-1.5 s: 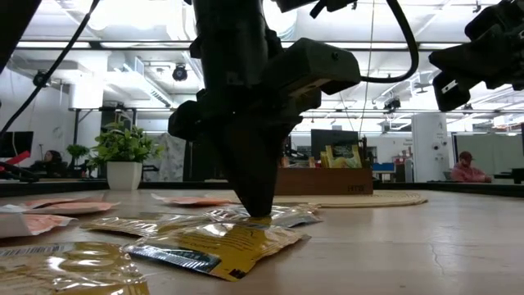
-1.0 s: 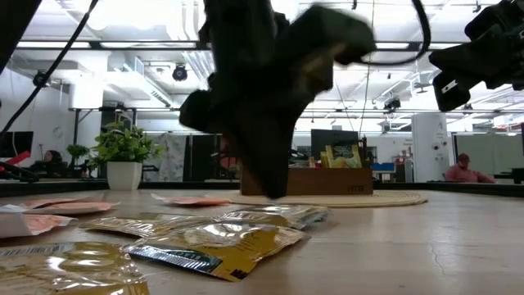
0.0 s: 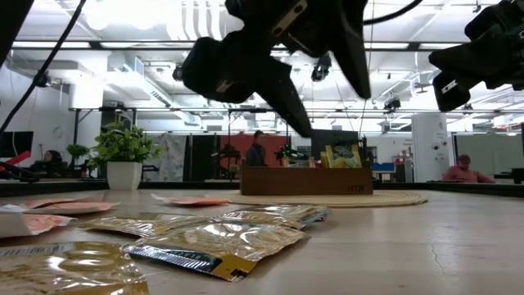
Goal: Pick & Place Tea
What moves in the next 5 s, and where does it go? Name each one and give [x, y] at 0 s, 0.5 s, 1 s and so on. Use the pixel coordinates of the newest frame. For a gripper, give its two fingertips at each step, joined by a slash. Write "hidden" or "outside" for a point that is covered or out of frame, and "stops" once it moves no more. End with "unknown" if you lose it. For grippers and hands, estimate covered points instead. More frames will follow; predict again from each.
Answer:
gold and orange tea packet: [274, 216] [274, 216] [274, 216] [274, 216] [274, 216] [280, 219] [278, 212] [275, 134] [284, 26] [299, 29] [300, 54]
robot's left gripper: [300, 133]/[350, 101] [285, 159]/[331, 138] [300, 157]/[312, 143] [292, 181]/[278, 181] [294, 188]/[269, 198] [286, 214]/[256, 231] [267, 224]/[264, 225] [274, 133]/[274, 133] [280, 22]/[280, 22] [295, 28]/[295, 28] [300, 49]/[300, 48]

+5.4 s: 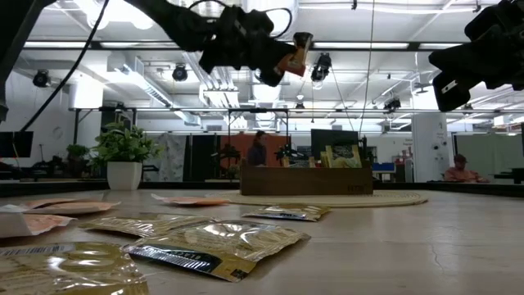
gold and orange tea packet: [296, 55] [295, 72] [299, 91] [304, 110] [307, 122] [305, 124] [302, 132] [299, 130] [297, 128] [297, 129] [300, 134]
robot's left gripper: [294, 47]/[294, 47] [290, 67]/[290, 67] [302, 81]/[302, 81] [307, 105]/[307, 105] [305, 115]/[305, 115] [301, 116]/[301, 116] [301, 124]/[300, 124] [302, 128]/[302, 127] [295, 120]/[295, 119] stops

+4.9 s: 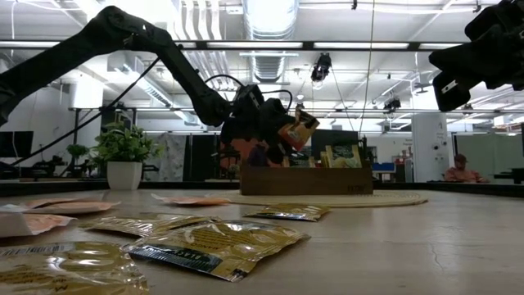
gold and orange tea packet: [299, 130] [303, 146] [307, 162] stops
robot's left gripper: [296, 123]/[294, 118] [296, 123]/[294, 118] [296, 121]/[294, 116] [297, 88]/[294, 82] [297, 47]/[296, 46] [296, 54]/[296, 54] [286, 67]/[286, 67] [271, 58]/[271, 58] [274, 49]/[263, 36] [284, 87]/[270, 74] [277, 148]/[260, 146]

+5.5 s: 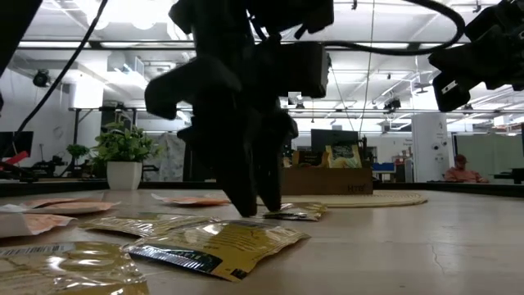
robot's left gripper: [269, 204]/[247, 210] [272, 208]/[256, 217] [265, 212]/[264, 213] [268, 203]/[267, 203] [284, 170]/[276, 168] [277, 197]/[266, 199] [286, 195]/[279, 201] [288, 207]/[279, 215] [278, 207]/[267, 217] [281, 191]/[270, 199] [283, 190]/[262, 204]

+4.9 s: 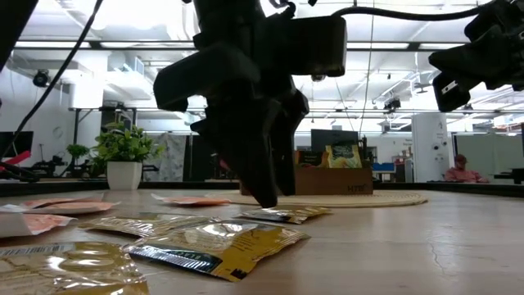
gold and orange tea packet: [285, 214] [283, 214] [286, 214] [270, 170] [293, 93] [309, 54] [301, 64] [294, 78] [294, 89] [294, 108] [296, 123]
robot's left gripper: [282, 190]/[264, 203] [280, 202]/[256, 215] [280, 210]/[264, 219] [269, 202]/[267, 203] [286, 72]/[286, 72] [301, 38]/[301, 38] [294, 46]/[294, 46] [286, 69]/[286, 69] [288, 78]/[288, 78] [289, 101]/[289, 101] [291, 107]/[291, 107]

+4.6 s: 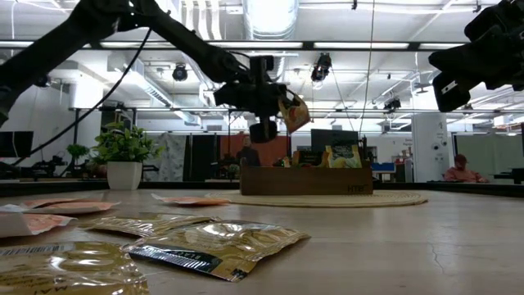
gold and orange tea packet: [294, 112] [297, 126] [298, 135] [298, 141] [298, 142] [300, 146] [302, 152] [304, 158] stops
robot's left gripper: [290, 103]/[290, 103] [292, 110]/[292, 109] [293, 126]/[293, 126] [294, 129]/[294, 129] [294, 130]/[295, 126] [296, 132]/[297, 123] [298, 130]/[299, 120] [301, 110]/[301, 100] [302, 119]/[304, 111] [300, 126]/[304, 122] [306, 127]/[308, 124]

